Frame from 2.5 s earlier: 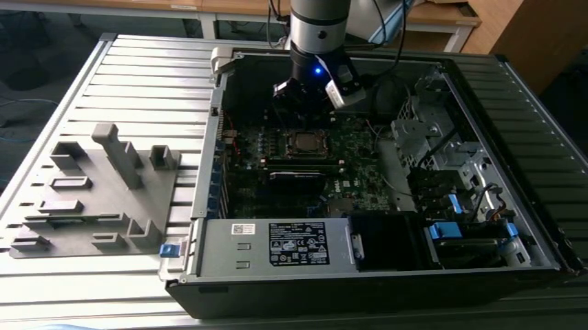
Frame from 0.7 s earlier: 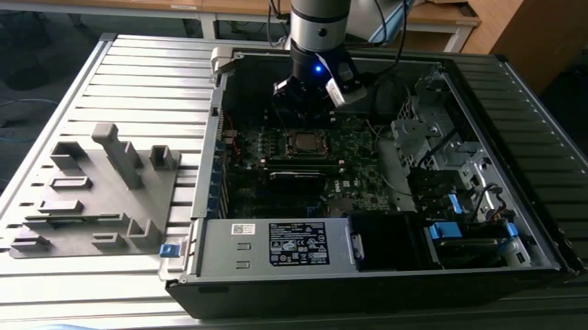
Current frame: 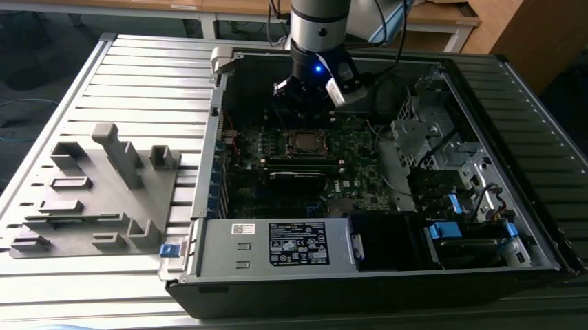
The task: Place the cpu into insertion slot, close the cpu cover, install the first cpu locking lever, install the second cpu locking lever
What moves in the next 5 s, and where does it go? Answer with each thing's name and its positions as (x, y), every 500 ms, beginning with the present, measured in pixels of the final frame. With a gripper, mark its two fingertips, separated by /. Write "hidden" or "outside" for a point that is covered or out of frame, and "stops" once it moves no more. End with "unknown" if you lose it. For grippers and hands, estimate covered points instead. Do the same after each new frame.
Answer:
gripper: (310, 124)/(310, 124) (310, 124)/(310, 124) (311, 122)/(310, 122) (311, 120)/(311, 120) (311, 120)/(311, 120) (310, 120)/(310, 120) (306, 120)/(305, 120) (300, 120)/(300, 120) (296, 120)/(295, 120) stops

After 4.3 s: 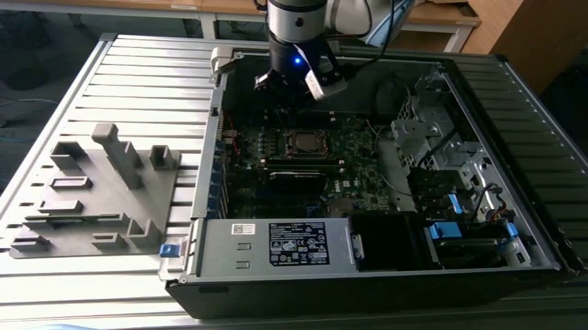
gripper: (295, 120)/(295, 120) (296, 119)/(295, 119) (296, 117)/(295, 117) (296, 116)/(295, 116) (291, 117)/(291, 117) (284, 118)/(284, 118) (278, 118)/(277, 118) stops

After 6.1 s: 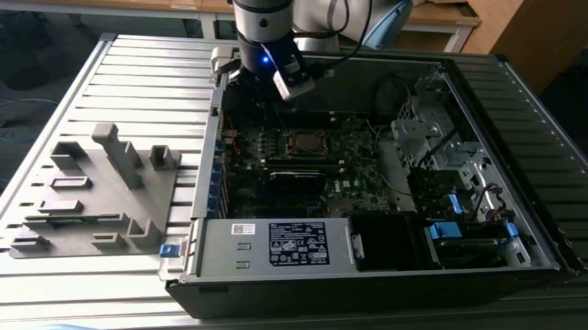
metal CPU locking lever: (278, 115) (278, 115) (278, 115) (278, 115) (279, 115) (279, 115) (280, 115) (289, 117) (299, 120) stops
gripper: (273, 114)/(273, 114) (271, 114)/(270, 114) (270, 112)/(270, 112) (270, 109)/(270, 109) (270, 109)/(270, 109) (271, 109)/(271, 109) (276, 109)/(276, 109) (284, 108)/(284, 108) (292, 108)/(292, 108) stops

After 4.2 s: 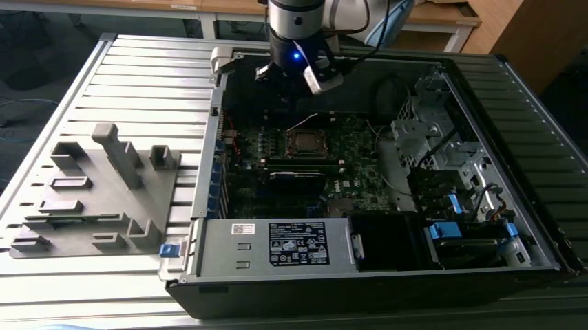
gripper: (295, 108)/(294, 108) (295, 108)/(295, 108) (295, 109)/(295, 109) (295, 108)/(294, 108) (295, 108)/(294, 108) (295, 110)/(294, 110) (297, 111)/(297, 111) (300, 112)/(300, 112) (302, 113)/(302, 113) stops

